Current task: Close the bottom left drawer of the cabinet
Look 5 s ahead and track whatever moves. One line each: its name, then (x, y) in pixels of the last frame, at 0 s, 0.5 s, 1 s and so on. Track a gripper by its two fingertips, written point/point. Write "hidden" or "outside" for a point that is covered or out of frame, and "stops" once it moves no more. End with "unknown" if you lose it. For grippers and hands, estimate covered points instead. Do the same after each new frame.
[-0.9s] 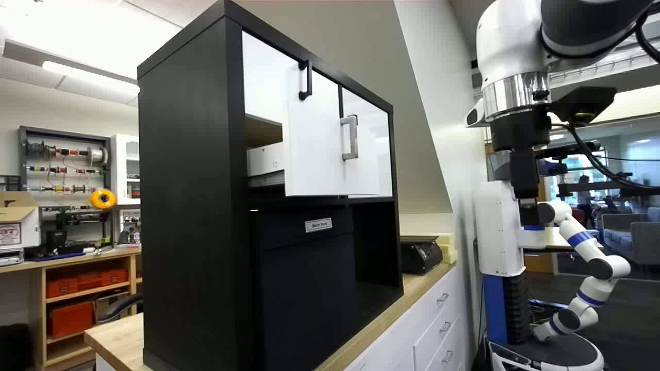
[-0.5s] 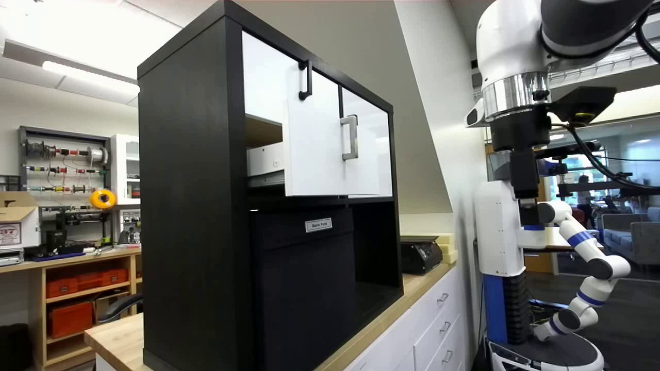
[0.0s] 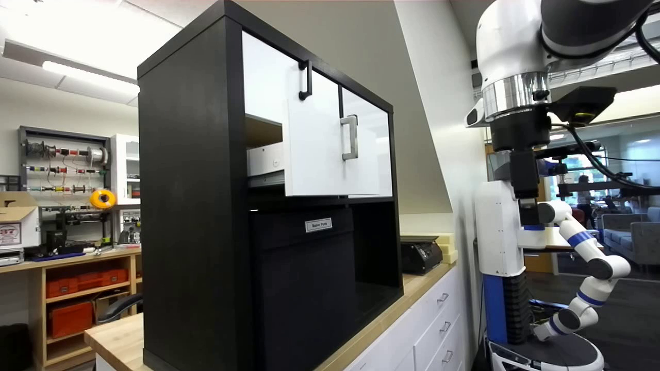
black robot gripper: (530, 225)/(528, 220) (530, 225)/(528, 220) (505, 214)/(508, 210) (471, 196)/(481, 194) (416, 170)/(435, 173) (367, 148)/(392, 154) (345, 138)/(371, 143) (342, 148)/(360, 151) (340, 151)/(354, 153) (339, 152)/(349, 152) (325, 155)/(334, 154)

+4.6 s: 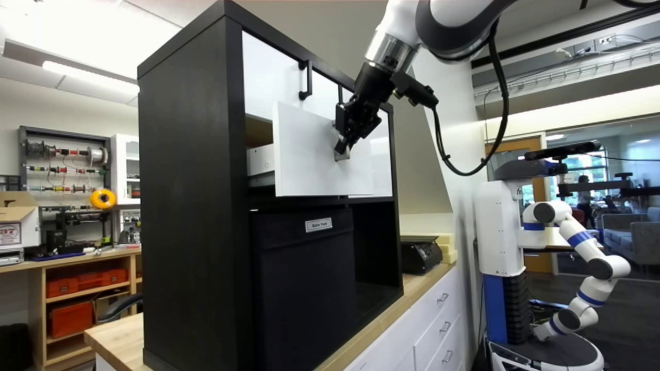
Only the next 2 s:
white drawer with silver handle: (312, 153) (303, 156) (294, 159) stops
black robot gripper: (338, 153)/(348, 151) (322, 156)/(330, 155) (305, 160)/(312, 159) (306, 166)/(324, 163) (323, 162)/(351, 157)

